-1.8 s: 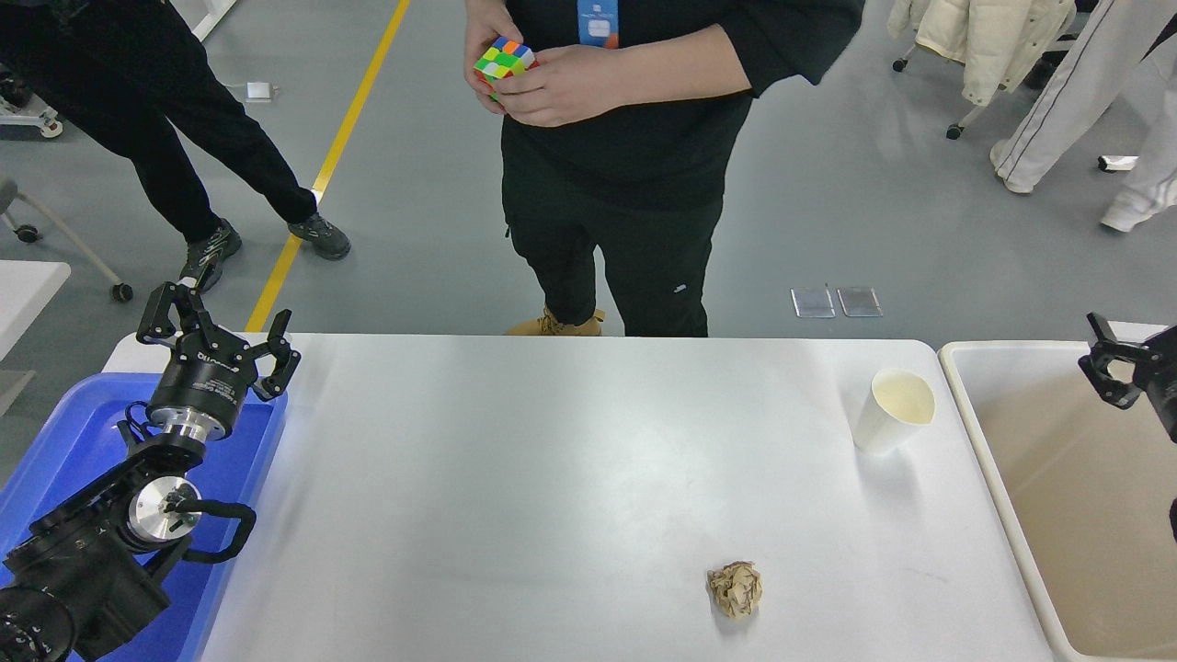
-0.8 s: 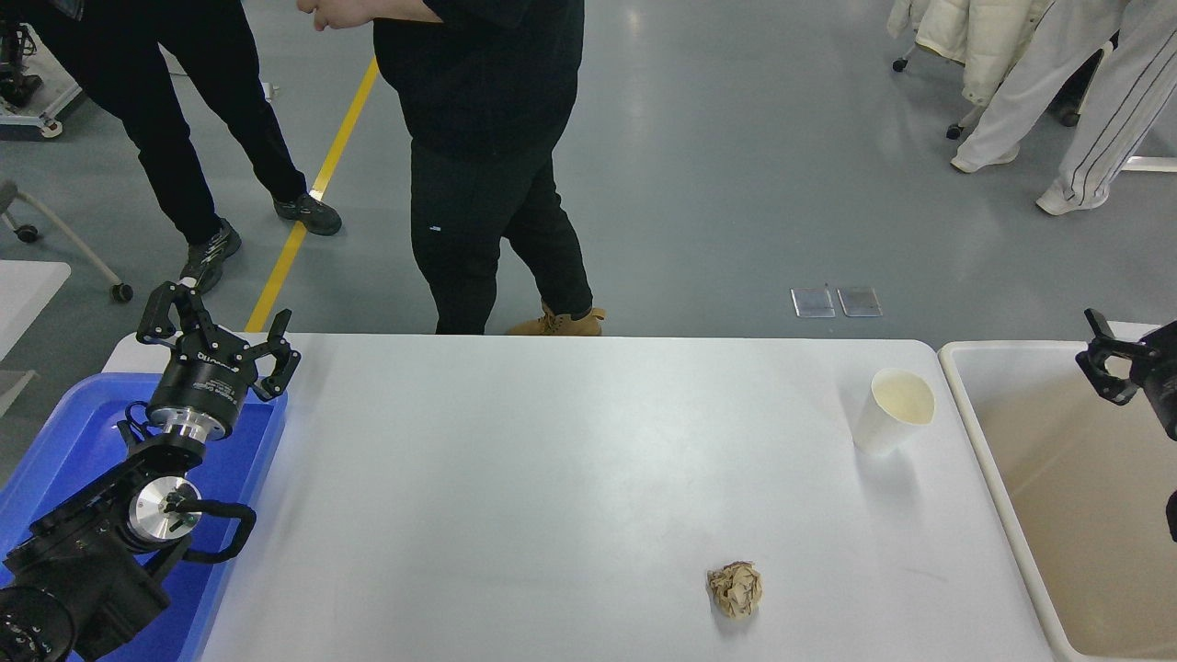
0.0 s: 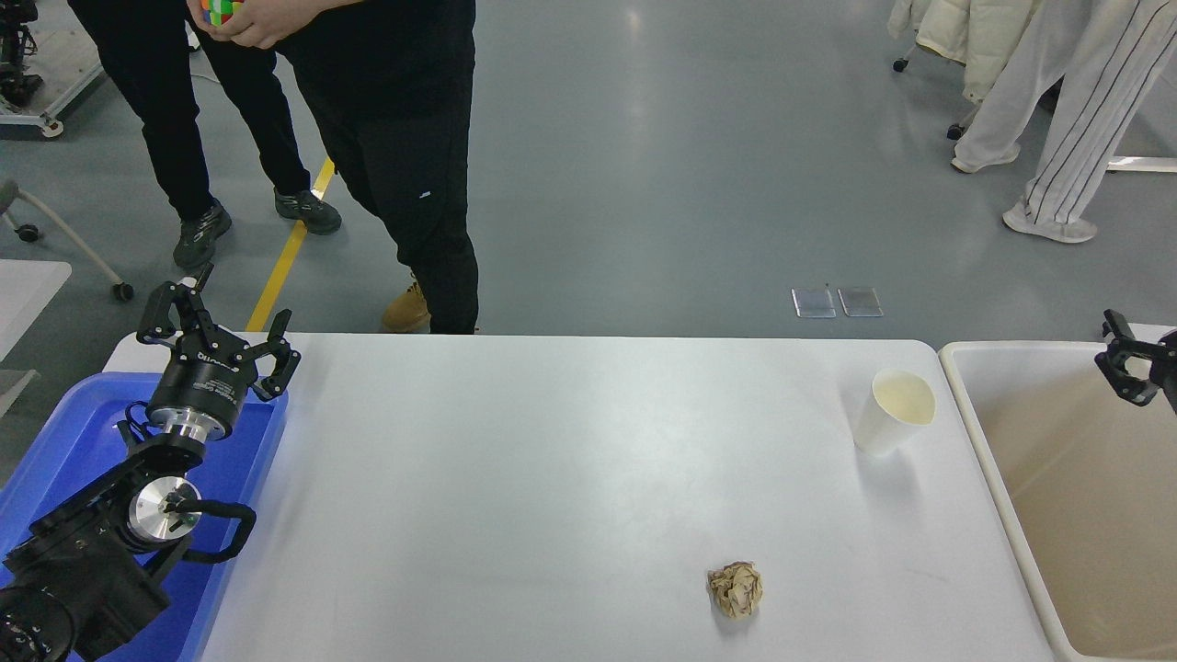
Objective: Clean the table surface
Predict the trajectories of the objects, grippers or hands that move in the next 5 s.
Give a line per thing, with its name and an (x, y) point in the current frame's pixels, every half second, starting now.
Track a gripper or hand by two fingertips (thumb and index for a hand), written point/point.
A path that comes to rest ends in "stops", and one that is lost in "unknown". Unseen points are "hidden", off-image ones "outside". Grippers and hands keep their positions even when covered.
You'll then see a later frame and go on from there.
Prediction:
white paper cup: (894, 412) (894, 412) (894, 412) (894, 412) (894, 412) (894, 412) (894, 412) (894, 412) (898, 416) (899, 406) (906, 357)
multicoloured puzzle cube: (221, 5) (261, 11) hidden hidden hidden hidden hidden hidden hidden hidden hidden
left hand: (200, 5)/(204, 29) (242, 5)/(250, 31) (334, 0)/(326, 4) outside outside outside outside outside outside outside outside
right hand: (241, 5)/(217, 31) (288, 7)/(272, 35) (352, 0)/(335, 12) (362, 0)/(344, 5) (379, 0)/(360, 4) (389, 18)/(382, 39) (397, 35)/(401, 72) outside outside outside outside
robot's right gripper: outside/(1122, 304) outside/(1133, 287) (1042, 225)/(1065, 284) (929, 301)/(985, 323) (884, 385)/(941, 383) (893, 393)/(947, 389) (896, 400)/(941, 396) (905, 406)/(935, 404) (919, 416)/(922, 415) (921, 415)/(921, 415) (921, 352)/(921, 352)

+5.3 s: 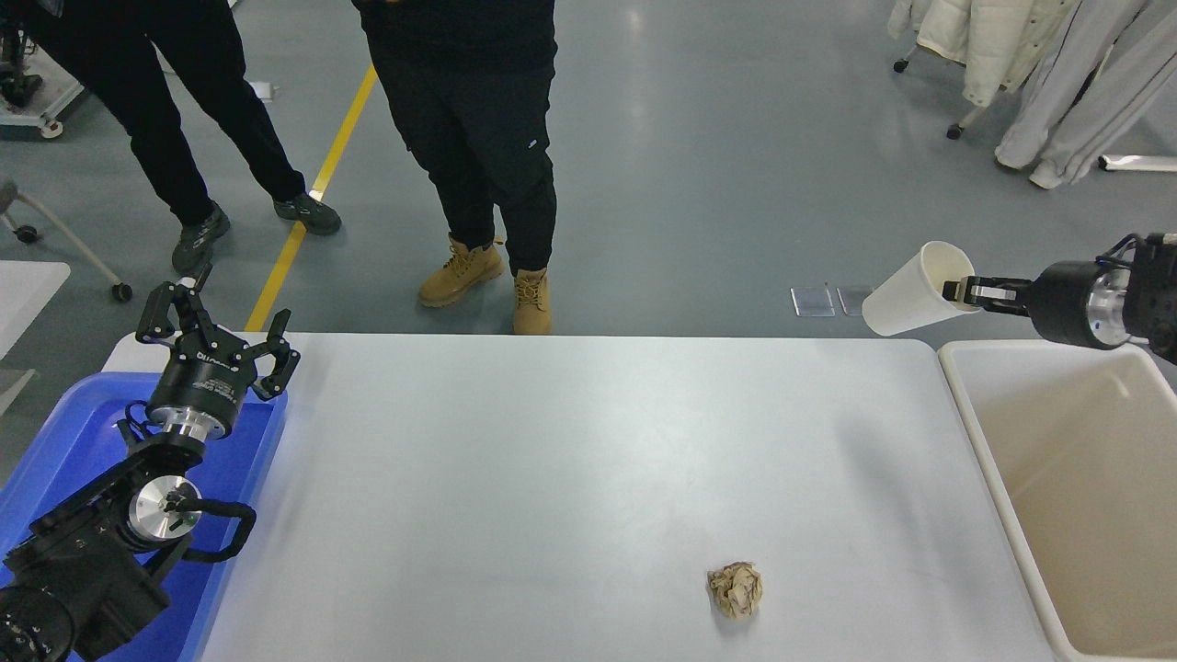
white paper cup: (919, 291) (987, 196) (1146, 193) hidden hidden (1139, 486) (1078, 526) hidden hidden hidden hidden
multicoloured puzzle cube: hidden hidden hidden hidden (333, 29) (327, 53) hidden hidden (404, 5) (407, 7) (381, 2)
left hand: outside outside outside outside (338, 22)/(314, 39) (339, 35)/(317, 47) (375, 2)/(368, 16) (378, 2)/(372, 15) (384, 3)/(389, 25) (388, 5)/(396, 31) (358, 3)/(360, 22)
right hand: outside (410, 53)/(443, 103) outside (489, 96)/(503, 125) (454, 109)/(462, 131) (444, 54)/(445, 73) (394, 0)/(384, 13) (405, 1)/(394, 16) (427, 5)/(413, 31) (430, 5)/(410, 27) (383, 3)/(369, 17)
robot's right gripper: (942, 287)/(942, 287) (1009, 199)/(1009, 199) outside outside outside outside (1151, 455)/outside (1172, 358)/outside outside outside (1129, 128)/(1056, 194)

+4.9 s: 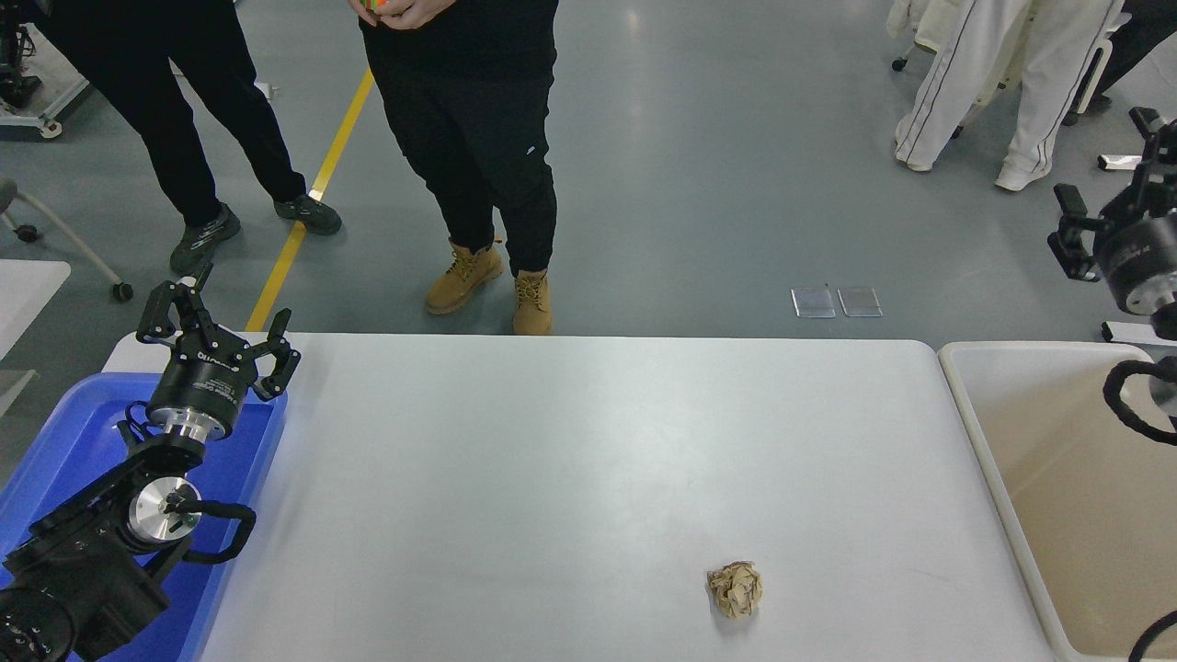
multicoloured puzzle cube: (381, 2) hidden (401, 2) (355, 0) hidden hidden hidden hidden hidden hidden hidden
left hand: (368, 4)/(373, 24) (320, 0)/(308, 13) outside outside (320, 0)/(324, 13) outside (337, 0)/(333, 7) outside outside outside outside
right hand: (394, 4)/(379, 18) (343, 0)/(330, 9) (423, 5)/(401, 22) (372, 2)/(354, 14) (346, 0)/(330, 9) (346, 0)/(324, 2) (367, 0)/(347, 7) (375, 0)/(360, 2) outside (362, 0)/(373, 9) (360, 0)/(373, 12)
robot's right gripper: (1154, 100)/(1078, 170) (1070, 201)/(1004, 257) (1093, 162)/(1031, 226) (974, 170)/(974, 233) (789, 252)/(842, 256) (697, 433)/(738, 387) (714, 554)/(739, 492) (726, 609)/(749, 545) (724, 622)/(747, 559) (725, 627)/(749, 567) (729, 610)/(741, 578)

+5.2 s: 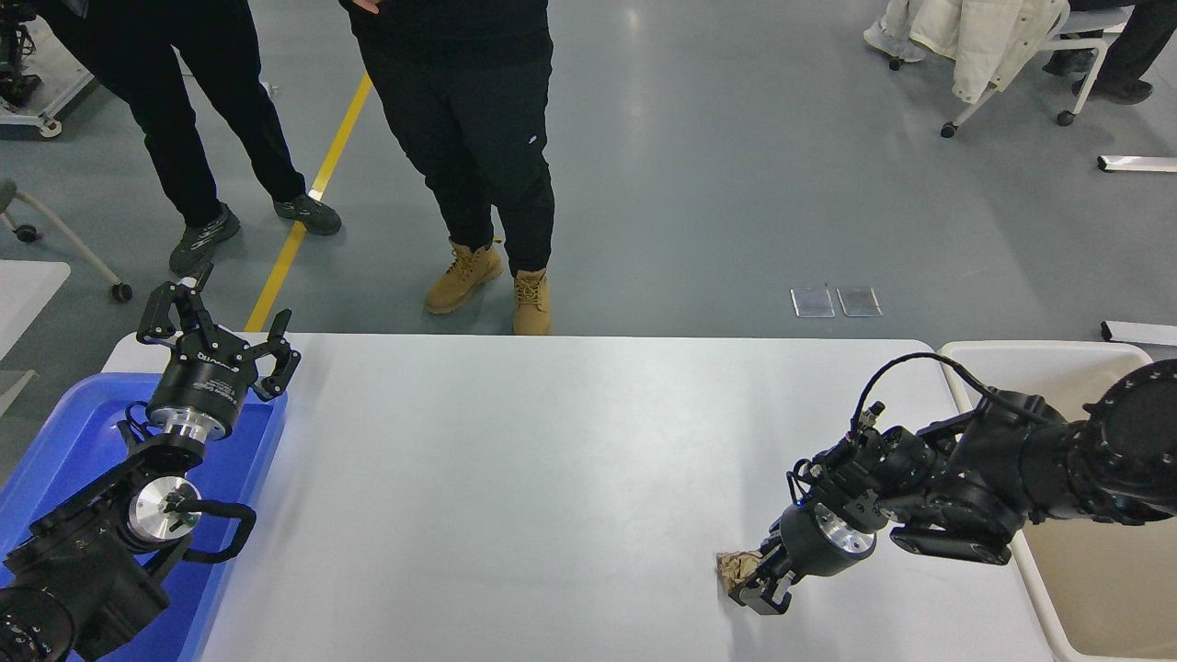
crumpled brown paper ball: (741, 576) (744, 558) (714, 454) (692, 333) (796, 138) (991, 125) (1149, 147) hidden hidden (1138, 463) (1102, 485)
left hand: outside (349, 0)/(351, 11) (352, 0)/(357, 12) (350, 0)/(356, 11) outside outside outside (362, 0)/(369, 11) (355, 1)/(361, 20) (357, 0)/(369, 14) (364, 0)/(377, 9)
right hand: (359, 0)/(373, 13) (372, 0)/(361, 9) (390, 0)/(375, 15) (380, 0)/(364, 9) (397, 0)/(383, 3) (405, 0)/(393, 3) (408, 0)/(397, 4) (407, 0)/(395, 8) (399, 1)/(385, 16) stops
robot's right gripper: (740, 594)/(740, 594) (743, 571)/(743, 571) (706, 468)/(706, 468) (678, 348)/(678, 348) (752, 137)/(752, 137) (1002, 93)/(1002, 93) outside outside outside (1122, 457)/(1122, 457) (1085, 482)/(1085, 482)

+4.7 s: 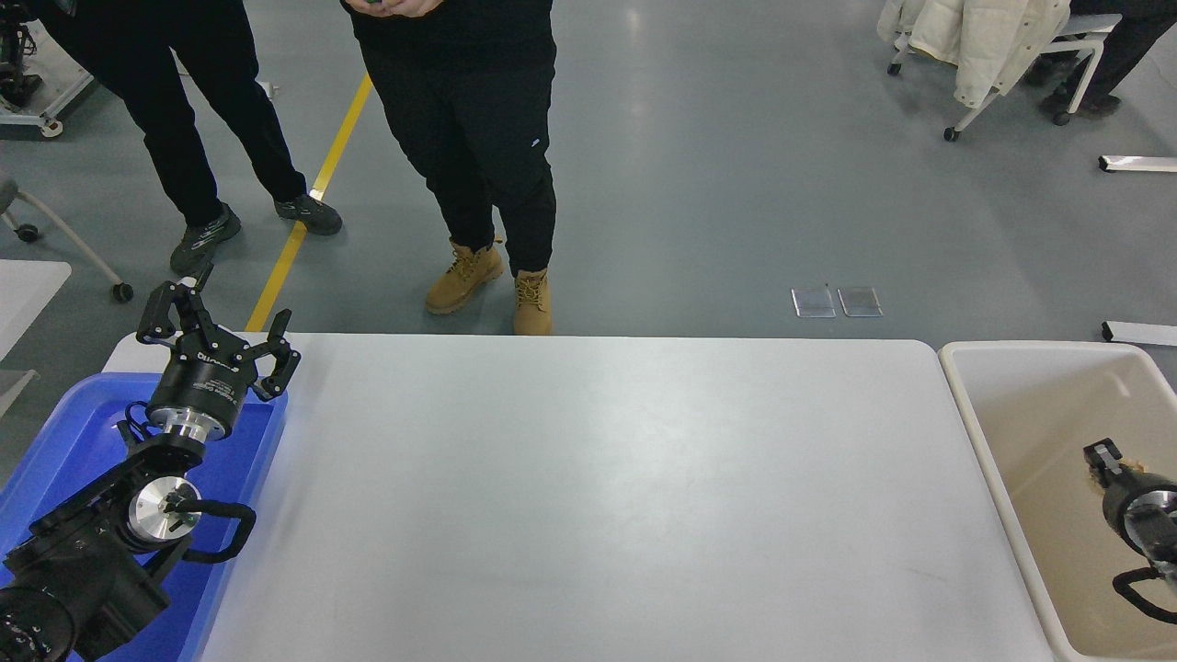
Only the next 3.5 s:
crumpled brown paper ball: (1116, 478) (1095, 489) (1100, 487) hidden hidden hidden hidden hidden
right hand: (390, 0)/(373, 9) (404, 0)/(391, 7) (401, 0)/(388, 9) (403, 1)/(388, 16) (403, 2)/(385, 16) (404, 1)/(389, 15) stops
robot's right gripper: (1102, 471)/(1102, 471) (1082, 484)/(1082, 484) (1071, 453)/(1115, 515) (1079, 438)/(1117, 503) (1098, 324)/(1097, 393) (1095, 139)/(1048, 213) (1098, 71)/(1023, 143) (1032, 163)/(960, 219)

